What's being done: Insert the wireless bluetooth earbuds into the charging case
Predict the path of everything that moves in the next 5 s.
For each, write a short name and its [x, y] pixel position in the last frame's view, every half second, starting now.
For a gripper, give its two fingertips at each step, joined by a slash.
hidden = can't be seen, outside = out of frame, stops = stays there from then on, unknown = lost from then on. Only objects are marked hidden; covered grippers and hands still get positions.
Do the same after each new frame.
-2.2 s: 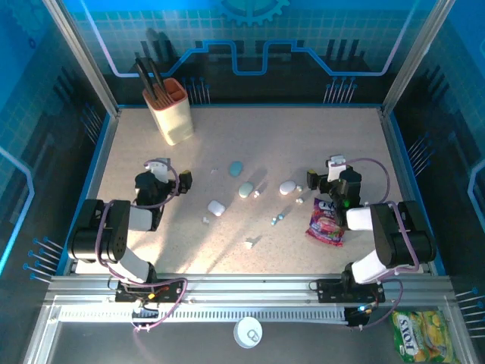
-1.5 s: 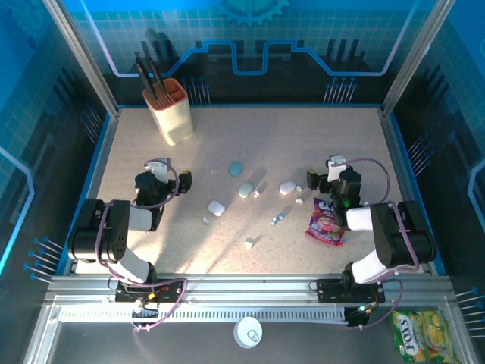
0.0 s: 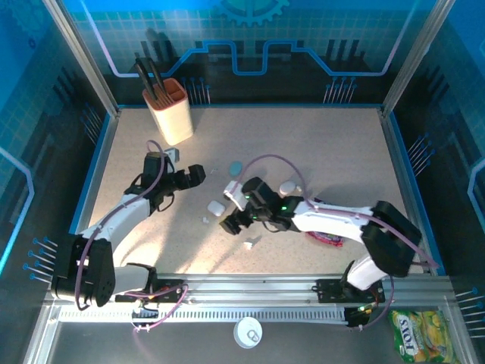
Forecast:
white charging case: [217, 208] [217, 208] [217, 208] [216, 209] [216, 209] [215, 209] [216, 209] [222, 201] [232, 190] [235, 189] [238, 182]
robot's left gripper: [180, 178]/[202, 172] [178, 182]/[199, 175] [177, 185]/[199, 178] [177, 186]/[198, 180] [178, 188]/[200, 182] [178, 190]/[200, 183] [178, 189]/[200, 183] [189, 193]/[208, 187] [217, 196]/[228, 191] [231, 191]/[235, 188] [236, 181]/[237, 181]
robot's right gripper: [224, 220]/[240, 199] [212, 216]/[226, 198] [215, 218]/[226, 201] [219, 219]/[225, 207] [225, 206]/[231, 190] [215, 219]/[221, 202] [216, 215]/[218, 206] [225, 210]/[228, 201] [234, 196]/[237, 187] [234, 197]/[237, 188] [244, 197]/[252, 179]

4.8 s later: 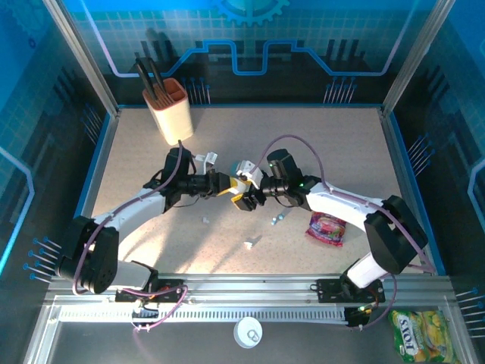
white charging case: [238, 187] [240, 176] [241, 171] [240, 175] [240, 178] [240, 184] [236, 189] [236, 190] [237, 190] [236, 186] [234, 183]
robot's left gripper: [234, 186]/[236, 185] [235, 171]/[236, 172] [237, 169]/[237, 171] [236, 172]/[237, 174] [237, 177]/[239, 189] [237, 186]/[240, 200] [237, 187]/[239, 198] [237, 188]/[239, 199] [237, 193]/[238, 196] [236, 189]/[237, 192] [235, 189]/[236, 192]
robot's right gripper: [234, 199]/[240, 183] [255, 184]/[261, 170] [251, 175]/[252, 169] [242, 177]/[243, 174] [246, 175]/[246, 173] [243, 190]/[243, 187] [241, 191]/[242, 188] [242, 192]/[242, 189] [242, 192]/[242, 189] [242, 188]/[246, 176] [246, 169]/[254, 159]

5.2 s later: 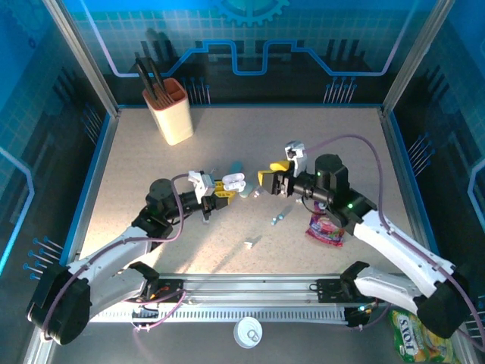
white charging case: [234, 183] [229, 176] [225, 175] [226, 177] [227, 178] [229, 181] [235, 190] [238, 194] [238, 195] hidden hidden
white earbud: [249, 244] [249, 244] [249, 244] [248, 244] [248, 241] [252, 230] [268, 204] [248, 199] hidden hidden hidden
robot's left gripper: [233, 187]/[235, 191] [228, 181]/[230, 184] [225, 180]/[227, 183] [226, 181]/[228, 184] [226, 183]/[228, 186] [227, 186]/[229, 190] [233, 195]/[234, 198] [235, 199]/[237, 203] [237, 202]/[238, 205] stops
robot's right gripper: [260, 173]/[271, 167] [260, 226]/[272, 227] [249, 242]/[259, 244] [247, 244]/[252, 245] [246, 245]/[250, 246] [256, 231]/[260, 230] [271, 206]/[274, 203] [255, 191]/[258, 187] [244, 197]/[245, 192] [239, 201]/[241, 196] [237, 204]/[238, 194]

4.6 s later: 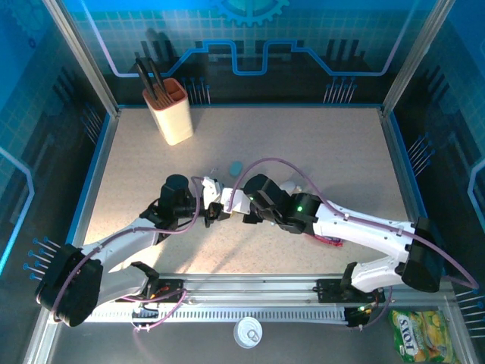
white charging case: hidden hidden [239, 196] [216, 179] [194, 164] [184, 159] [185, 160] [187, 161] [188, 161] [188, 162] [197, 165]
white earbud: hidden hidden [242, 199] [220, 181] [200, 165] [189, 159] [191, 160] [192, 162] [193, 162] [194, 162] [203, 166]
robot's left gripper: [237, 203]/[238, 207] [237, 205]/[238, 209] [237, 201]/[238, 204] [216, 187]/[218, 190] [195, 169]/[197, 171] [186, 164]/[188, 166] [187, 166]/[190, 167] [189, 167]/[192, 169] [190, 168]/[192, 170] stops
robot's right gripper: [239, 201]/[240, 196] [236, 204]/[239, 193] [249, 191]/[254, 181] [249, 173]/[261, 166] [224, 165]/[237, 162] [210, 167]/[218, 165] [213, 170]/[218, 169] [213, 169]/[216, 168] [217, 174]/[219, 174] [228, 197]/[230, 197] [244, 217]/[246, 216]

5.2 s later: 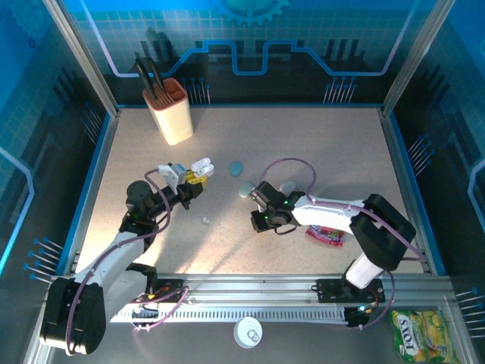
white charging case: [202, 168] [203, 168] [204, 168] [204, 170] [206, 173] [207, 174] [212, 175] [225, 177] [230, 177] stops
white earbud: [208, 169] [208, 169] [209, 170] [210, 171] [212, 175] [213, 175] [218, 176] [231, 178] hidden hidden [235, 176]
white earbud: hidden hidden hidden [264, 231] [264, 232] [262, 229] [255, 210] [244, 186] [235, 177] [232, 176] [231, 175]
robot's left gripper: [203, 174]/[205, 176] [203, 174]/[206, 176] [204, 175]/[207, 177] [205, 176]/[207, 179] [206, 179]/[208, 182] [206, 179]/[208, 182] [213, 180]/[215, 182] [228, 183]/[230, 186] [229, 182]/[231, 185] stops
robot's right gripper: [257, 224]/[260, 223] [264, 229]/[271, 227] [260, 223]/[269, 222] [261, 226]/[267, 225] [262, 229]/[268, 229] [263, 229]/[268, 229] [256, 200]/[261, 200] [249, 170]/[254, 169] [235, 169]/[240, 167] stops

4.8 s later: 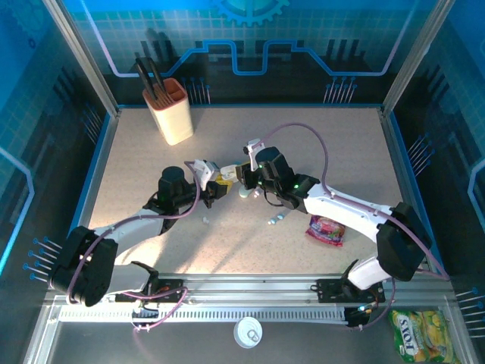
white charging case: [230, 174] [230, 173] [230, 173] [230, 172] [232, 172] [232, 173] [233, 172] [232, 176] [233, 177] [233, 180] [239, 188]
robot's left gripper: [229, 179]/[231, 182] [229, 179]/[231, 182] [230, 179]/[232, 182] [230, 178]/[232, 181] [230, 178]/[232, 181] [231, 178]/[233, 181] [231, 178]/[233, 181] [231, 180]/[233, 183] [231, 181]/[233, 184] [230, 182]/[231, 185] [236, 190]/[237, 193]
robot's right gripper: [239, 168]/[243, 166] [235, 172]/[242, 169] [232, 173]/[241, 171] [233, 173]/[241, 171] [237, 167]/[247, 166] [234, 168]/[245, 168] [237, 169]/[247, 169] [236, 166]/[249, 164] [226, 159]/[238, 155] [232, 172]/[243, 166] [249, 195]/[257, 178]

